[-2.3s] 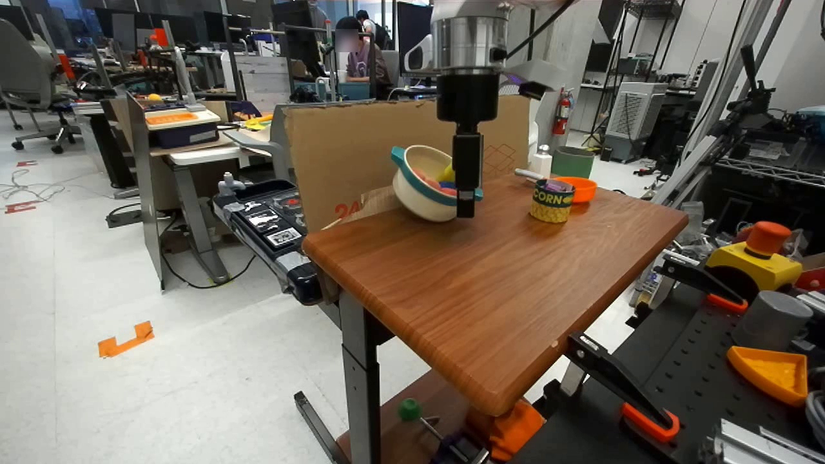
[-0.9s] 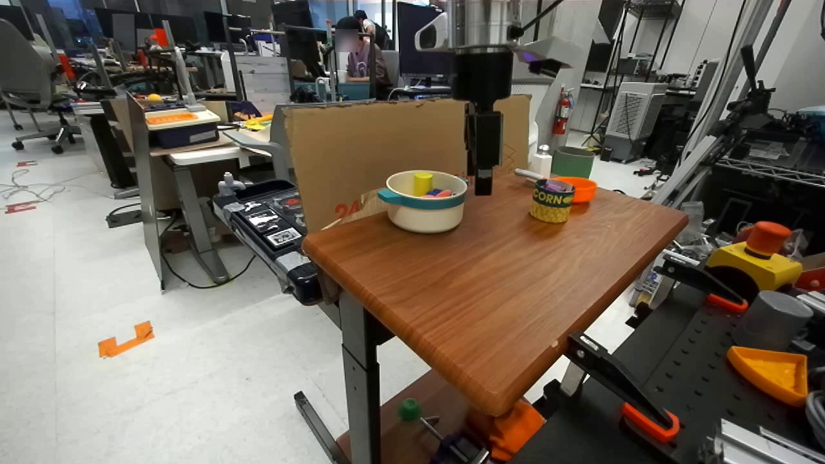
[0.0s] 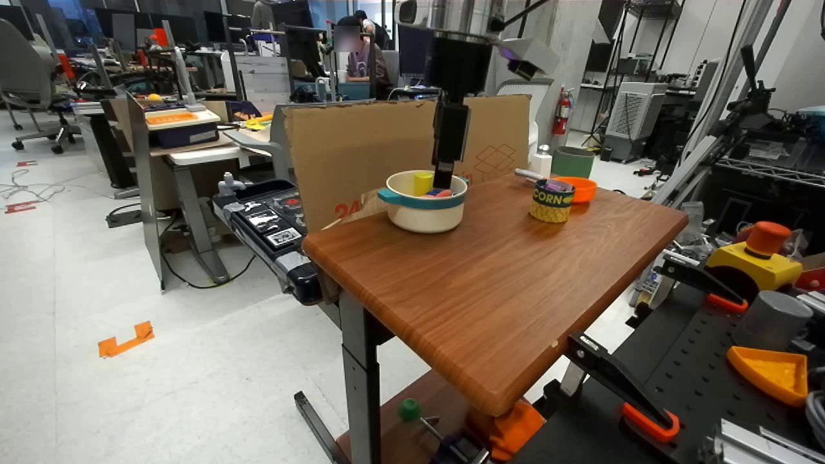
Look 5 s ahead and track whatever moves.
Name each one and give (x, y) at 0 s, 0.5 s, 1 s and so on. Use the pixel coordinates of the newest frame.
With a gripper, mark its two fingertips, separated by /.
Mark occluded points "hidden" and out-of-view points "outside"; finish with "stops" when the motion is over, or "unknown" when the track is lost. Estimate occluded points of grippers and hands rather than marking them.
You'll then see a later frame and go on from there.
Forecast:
cream pot with teal rim: (424, 202) (424, 202) (424, 202) (429, 204) (438, 207) (447, 210) (455, 213) (459, 215) stops
yellow cylinder block: (423, 186) (423, 186) (423, 186) (428, 186) (438, 189) (446, 192) (454, 195) (458, 196) stops
blue block: (443, 196) (443, 196) (442, 196) (442, 196) (450, 199) (459, 203) (467, 205) (471, 207) stops
pink plush toy: (434, 195) (434, 195) (436, 195) (441, 198) (451, 202) (460, 205) (468, 208) (472, 210) stops
gripper: (438, 166)/(441, 187) (443, 190)/(449, 212) (448, 201)/(457, 224) (457, 212)/(473, 236) (467, 202)/(490, 227) (476, 203)/(507, 229) (488, 212)/(525, 238) (499, 210)/(542, 237) (503, 203)/(550, 230) (496, 191)/(538, 217) (475, 146)/(498, 170)

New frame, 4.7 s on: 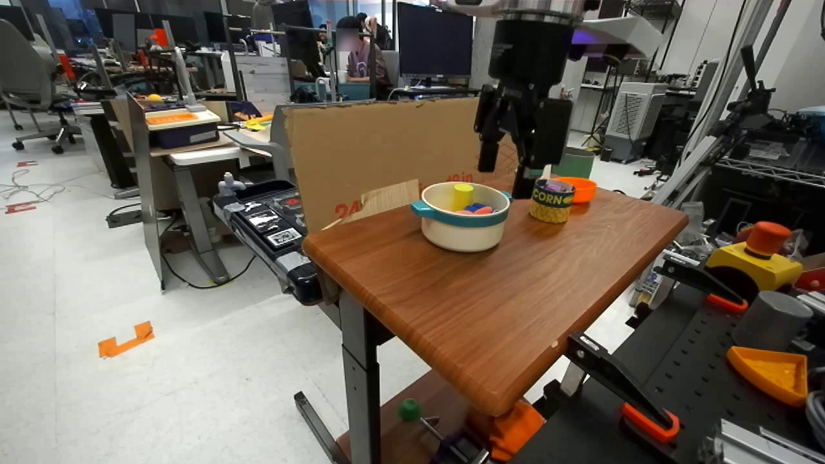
yellow cylinder block: (462, 197) (462, 197) (462, 197) (462, 197) (462, 197) (461, 198) (459, 199) (455, 201) (444, 203) (436, 205) (436, 205)
gripper: (486, 172)/(519, 197) (473, 143)/(490, 167) (463, 175)/(474, 198) (455, 185)/(464, 208) (453, 180)/(460, 203) (456, 182)/(464, 204) (460, 185)/(469, 207) (464, 197)/(471, 211) (469, 207)/(469, 209) (468, 206)/(469, 209) (465, 194)/(471, 208)

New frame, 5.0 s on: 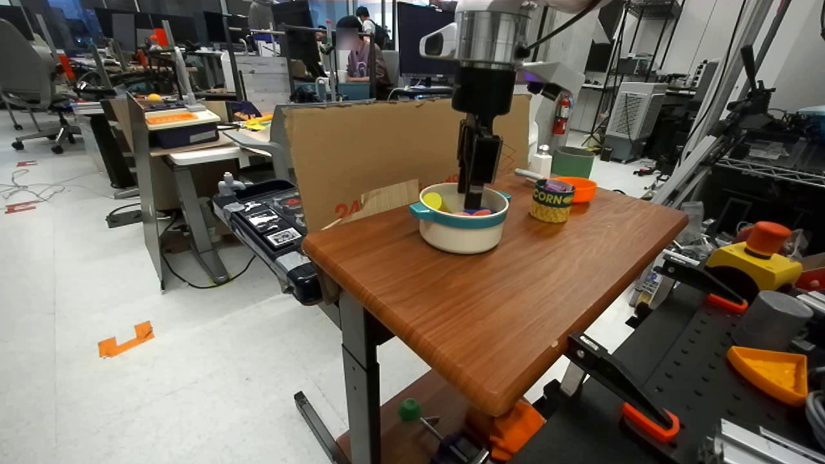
pink plush toy: (474, 214) (474, 213) (474, 213) (474, 213) (474, 213) (473, 213) (467, 213) (458, 209) (449, 204) (441, 194) (445, 158)
gripper: (465, 194)/(471, 208) (459, 181)/(469, 202) (457, 181)/(467, 202) (449, 188)/(459, 211) (448, 190)/(459, 212) (450, 204)/(458, 222) (452, 220)/(454, 226) (451, 220)/(452, 223) (441, 206)/(443, 209) (440, 193)/(441, 196) (435, 166)/(436, 168)

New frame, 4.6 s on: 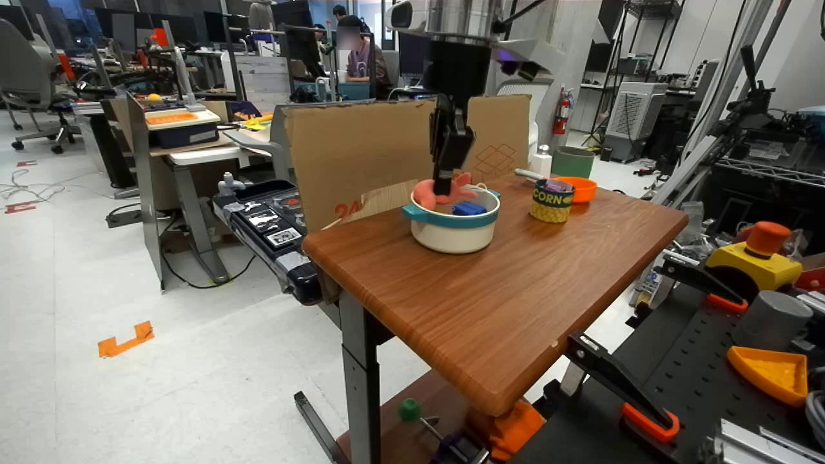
pink plush toy: (440, 192) (447, 150) (454, 107) (493, 104) (537, 100) (564, 114) (565, 133) (567, 136) (566, 170) (565, 184) (565, 184)
gripper: (440, 191)/(441, 194) (435, 155)/(436, 157) (451, 107)/(451, 109) (487, 103)/(487, 104) (536, 98)/(535, 100) (566, 111)/(564, 113) (563, 135)/(560, 136) (566, 135)/(563, 136) (573, 131)/(563, 136) (579, 123)/(554, 132) (556, 119)/(536, 130)

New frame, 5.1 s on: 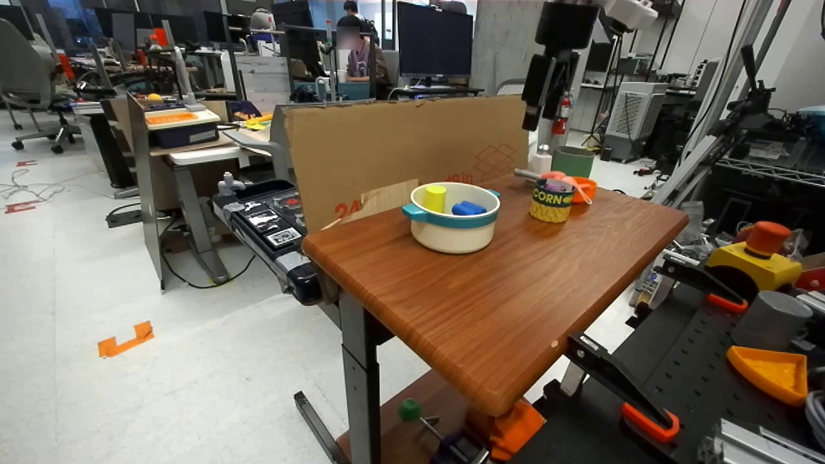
gripper: (547, 119)/(530, 130) (512, 109)/(507, 124) (464, 107)/(472, 125) (452, 141)/(461, 161) (452, 169)/(460, 189) (455, 179)/(466, 198) (458, 180)/(470, 198) (449, 181)/(464, 200) stops

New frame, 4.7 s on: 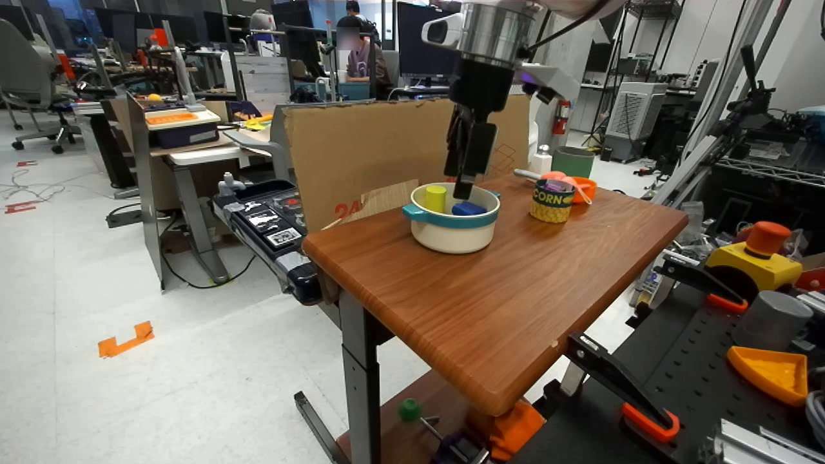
gripper: (450, 177)/(460, 198) (453, 184)/(463, 207) (449, 181)/(459, 203) (431, 174)/(442, 196) (429, 176)/(443, 198) (440, 186)/(458, 206) (451, 188)/(467, 207) (454, 190)/(470, 209) (450, 187)/(464, 208) (443, 179)/(449, 206) (445, 180)/(449, 207)

